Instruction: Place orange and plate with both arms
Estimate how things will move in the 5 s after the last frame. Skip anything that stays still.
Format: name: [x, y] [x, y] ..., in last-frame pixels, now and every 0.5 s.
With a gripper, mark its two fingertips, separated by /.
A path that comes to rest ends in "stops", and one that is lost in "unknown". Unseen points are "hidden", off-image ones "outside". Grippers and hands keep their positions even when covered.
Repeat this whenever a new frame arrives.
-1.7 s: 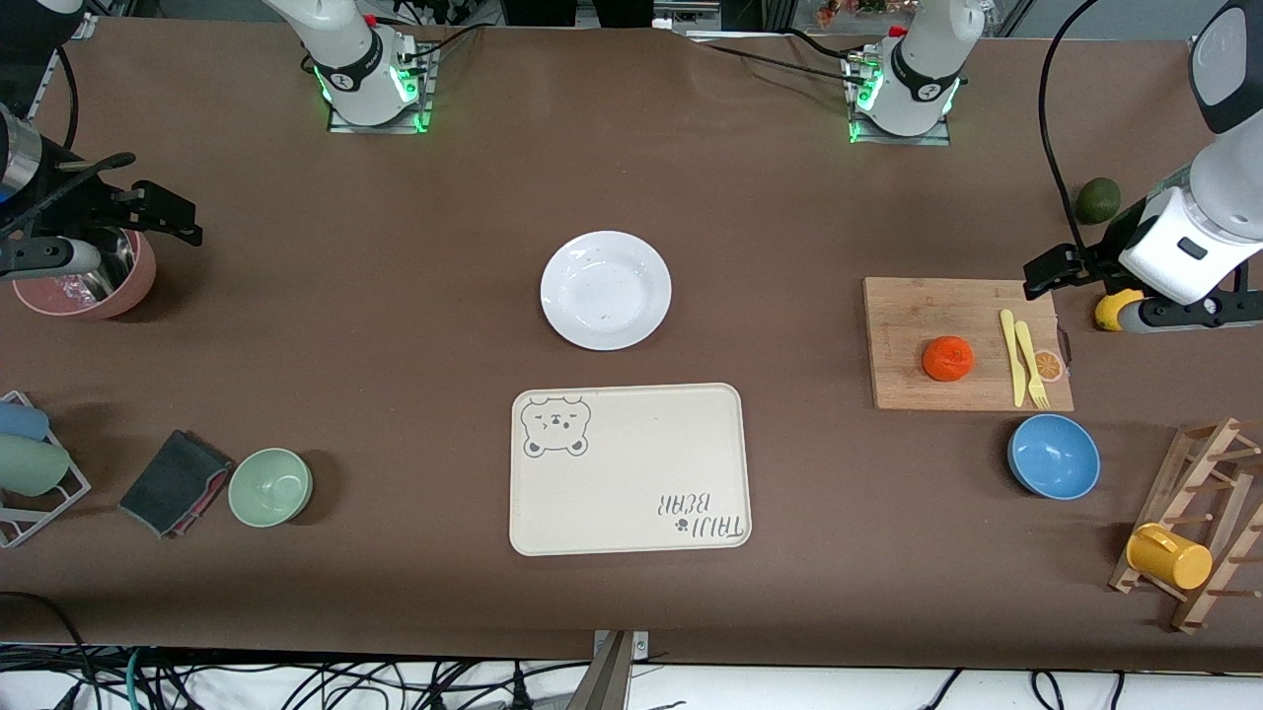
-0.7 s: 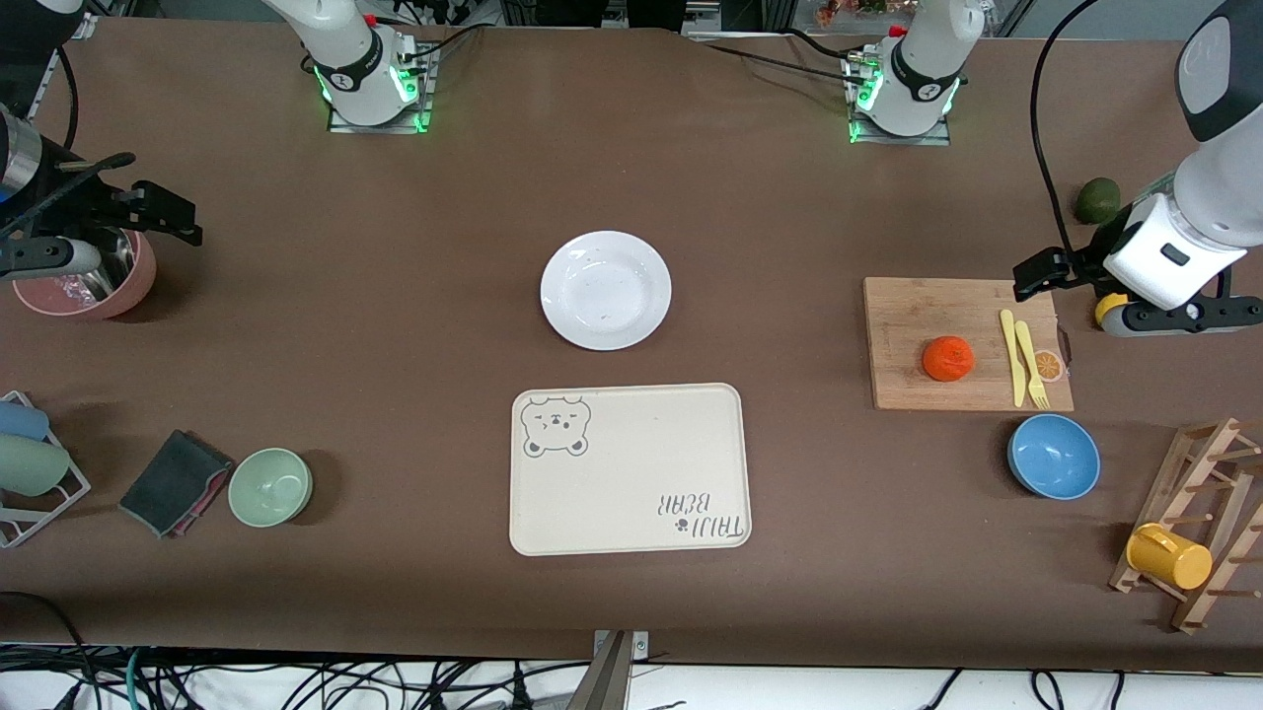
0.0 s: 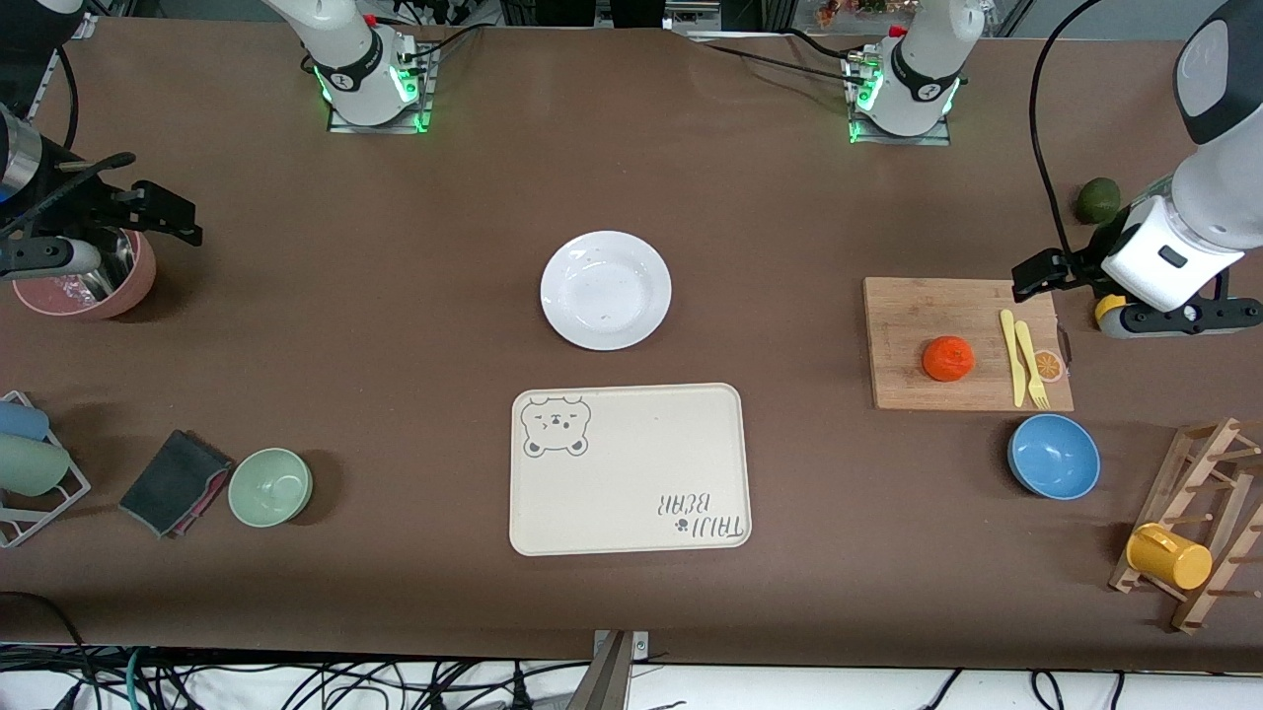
robot's left gripper: [1018, 294]/[1092, 290] [1017, 296]/[1090, 293] [1018, 297]/[1091, 293] [1018, 297]/[1091, 293] [1018, 297]/[1091, 293] [1018, 297]/[1091, 293] [1018, 297]/[1091, 293] [1015, 299]/[1087, 295] [998, 315]/[1066, 311] [955, 365]/[1015, 361] [937, 370]/[992, 367]

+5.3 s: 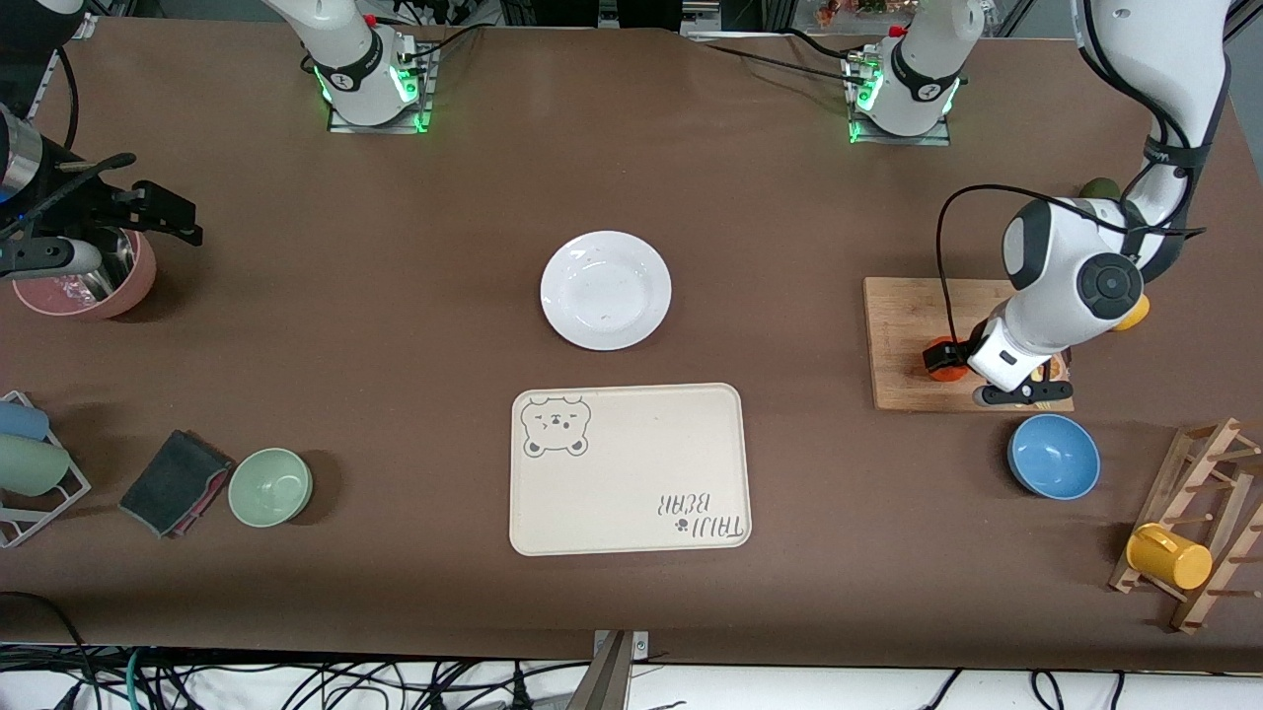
orange: [947, 359] [947, 359] [944, 365] [872, 359] [710, 324] [619, 292] [608, 286] stops
robot's left gripper: [932, 367]/[984, 363] [926, 365]/[975, 361] [927, 368]/[965, 367] [861, 374]/[899, 369] [682, 336]/[719, 324] [596, 295]/[630, 283] [602, 316]/[649, 297] [700, 346]/[751, 322] [893, 357]/[951, 340] [1012, 343]/[1074, 336] [1061, 277]/[1136, 272]

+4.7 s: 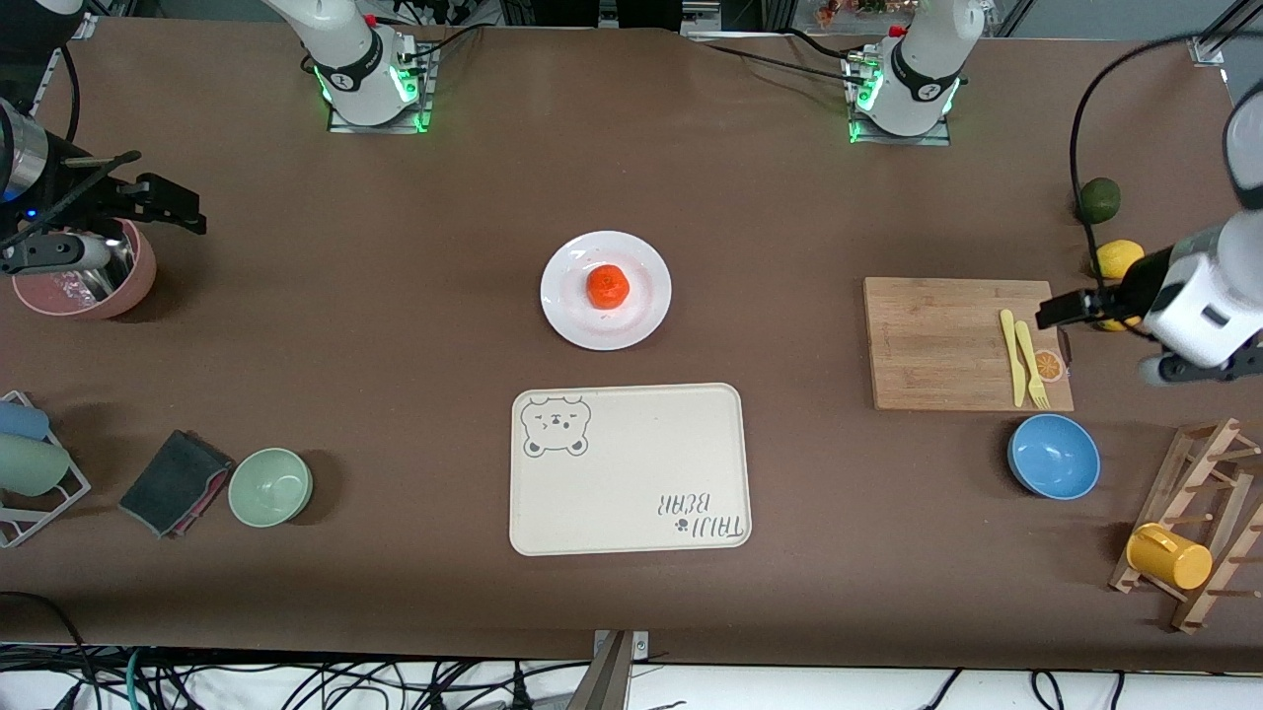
robot's left gripper: [1042, 319]/[1111, 312] [1048, 266]/[1122, 263] [1049, 276]/[1123, 274] [1053, 279]/[1127, 276] [1056, 280]/[1130, 277] [1056, 280]/[1131, 277] [1056, 281]/[1130, 277] stops
robot's right gripper: [124, 231]/[200, 225] [120, 225]/[196, 220] [154, 256]/[224, 251] [170, 265]/[238, 256] [236, 272]/[293, 259] [342, 316]/[383, 305] [454, 315]/[486, 307] [512, 311]/[541, 305] [530, 309]/[558, 303] [543, 304]/[569, 299] [556, 304]/[574, 300]

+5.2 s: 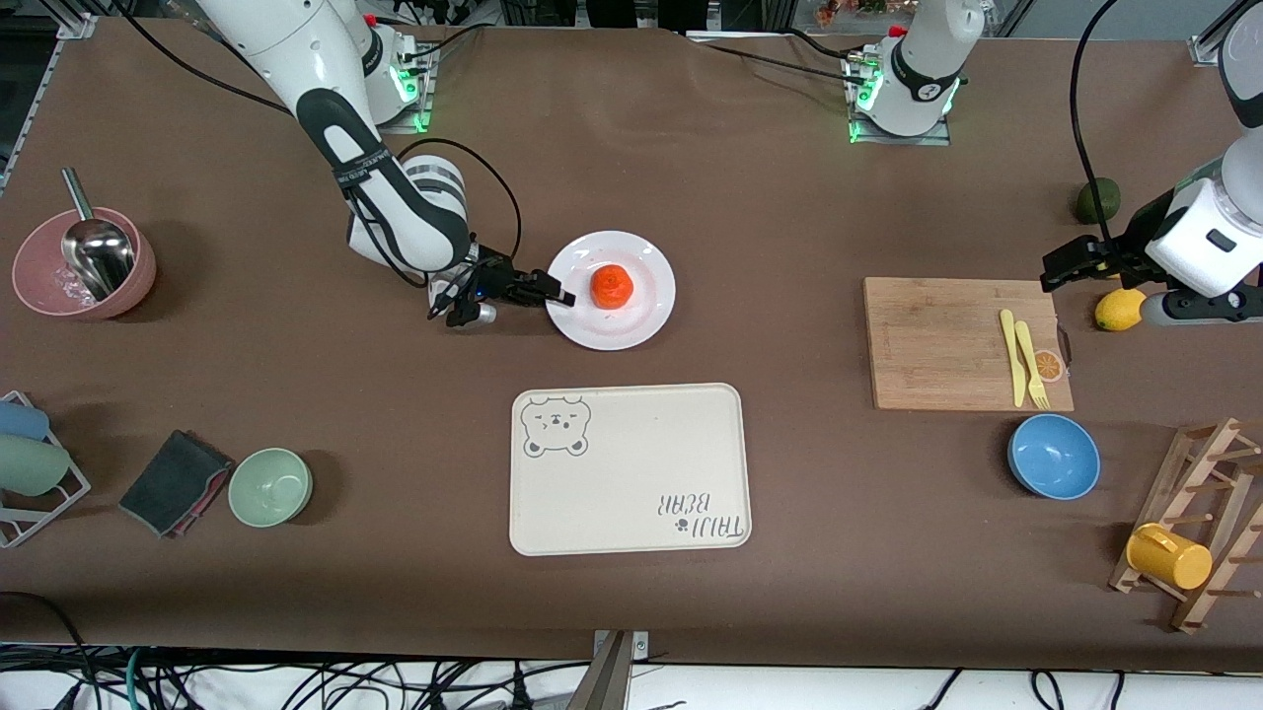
orange: [612, 286] [617, 295] [625, 303] [626, 339] [633, 412] [624, 458] stops
white plate: [610, 290] [615, 290] [618, 292] [614, 326] [623, 397] [614, 442] [615, 450] stops
robot's right gripper: [559, 305]/[573, 301] [566, 304]/[569, 303] [568, 304]/[569, 303] [563, 334]/[564, 334] [567, 402]/[568, 402] [557, 448]/[559, 448] [563, 460]/[564, 460] [547, 467]/[554, 465] [512, 471]/[539, 460] [385, 408]/[413, 378] [230, 331]/[275, 296]

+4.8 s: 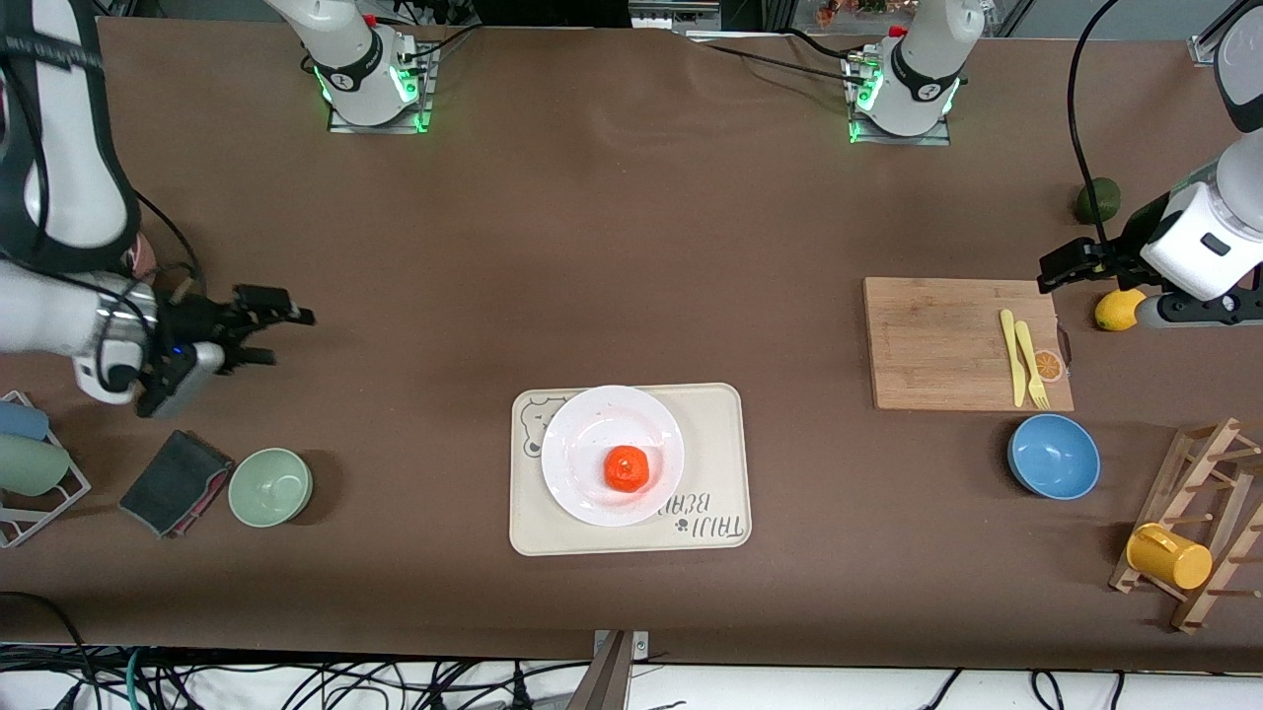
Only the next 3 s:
robot's right gripper: [276, 357]/[312, 320] [198, 293]/[255, 269] [167, 259]/[239, 250] [134, 260]/[208, 254] [130, 257]/[204, 252] [119, 256]/[194, 252] [68, 253]/[147, 252]

